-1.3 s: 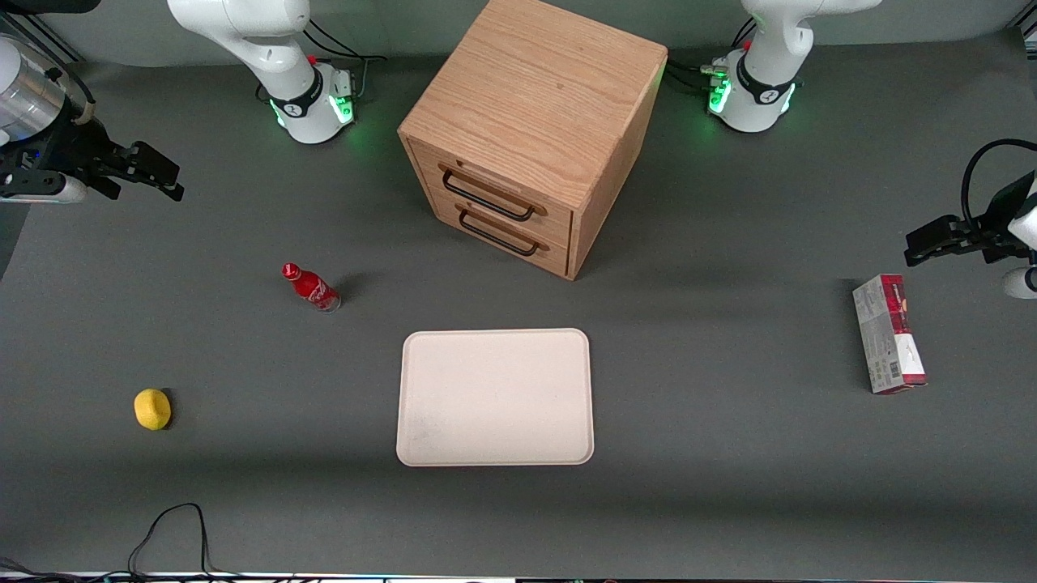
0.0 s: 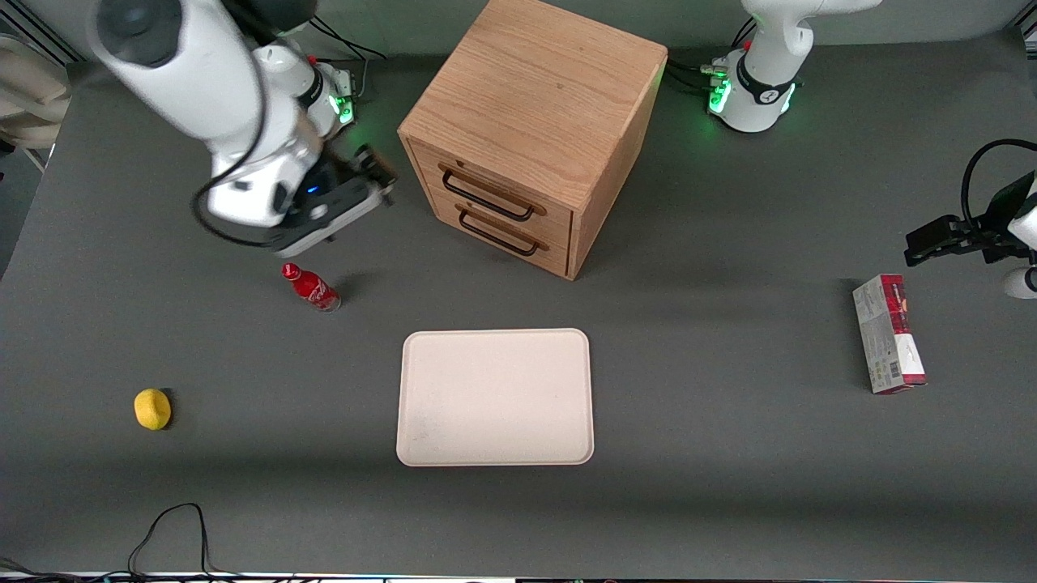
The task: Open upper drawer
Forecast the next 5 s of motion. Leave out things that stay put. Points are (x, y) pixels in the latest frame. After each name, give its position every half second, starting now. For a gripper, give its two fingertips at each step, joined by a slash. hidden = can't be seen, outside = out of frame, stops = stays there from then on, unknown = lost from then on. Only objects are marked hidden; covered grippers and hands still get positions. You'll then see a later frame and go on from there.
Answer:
wooden upper drawer with black handle: (523, 128) (523, 128) (523, 128) (523, 128) (523, 128) (523, 128) (523, 128) (519, 136) (511, 151) (497, 176) (482, 203)
gripper: (333, 235)/(387, 202) (425, 204)/(455, 153) (449, 225)/(469, 175) (461, 231)/(479, 182) (468, 239)/(485, 191) (471, 246)/(488, 198) (470, 248)/(487, 201) (470, 251)/(486, 204) (450, 274)/(466, 227) (430, 299)/(449, 251) (406, 325)/(428, 278)

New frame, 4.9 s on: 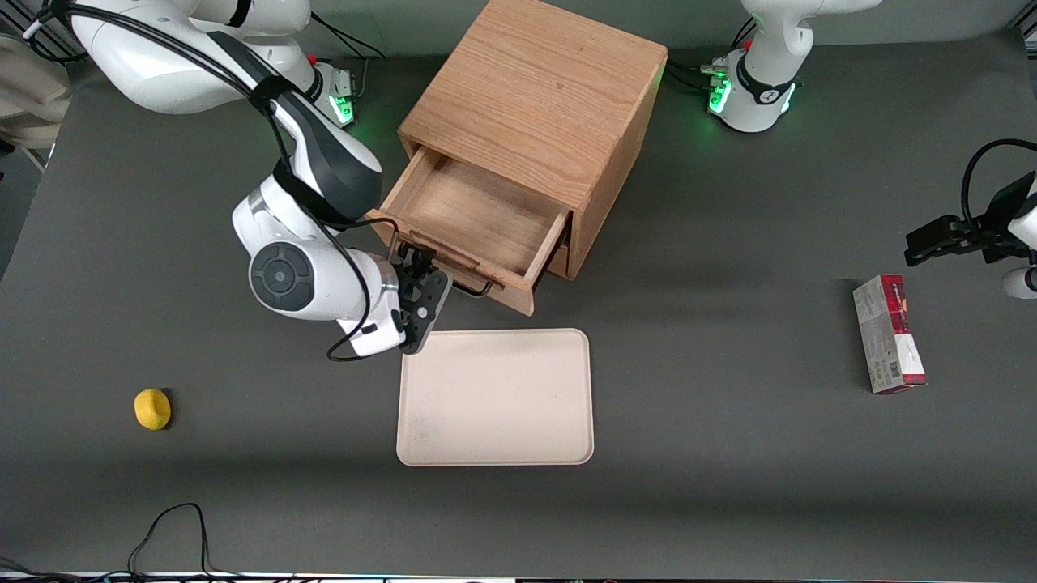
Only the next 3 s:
wooden upper drawer with black handle: (486, 196) (470, 226) (459, 246) (454, 254) stops
gripper: (411, 318)/(433, 271) (389, 348)/(415, 303) (360, 372)/(390, 328) (342, 381)/(376, 333) (204, 348)/(258, 311) (155, 239)/(213, 232) (132, 189)/(190, 186)

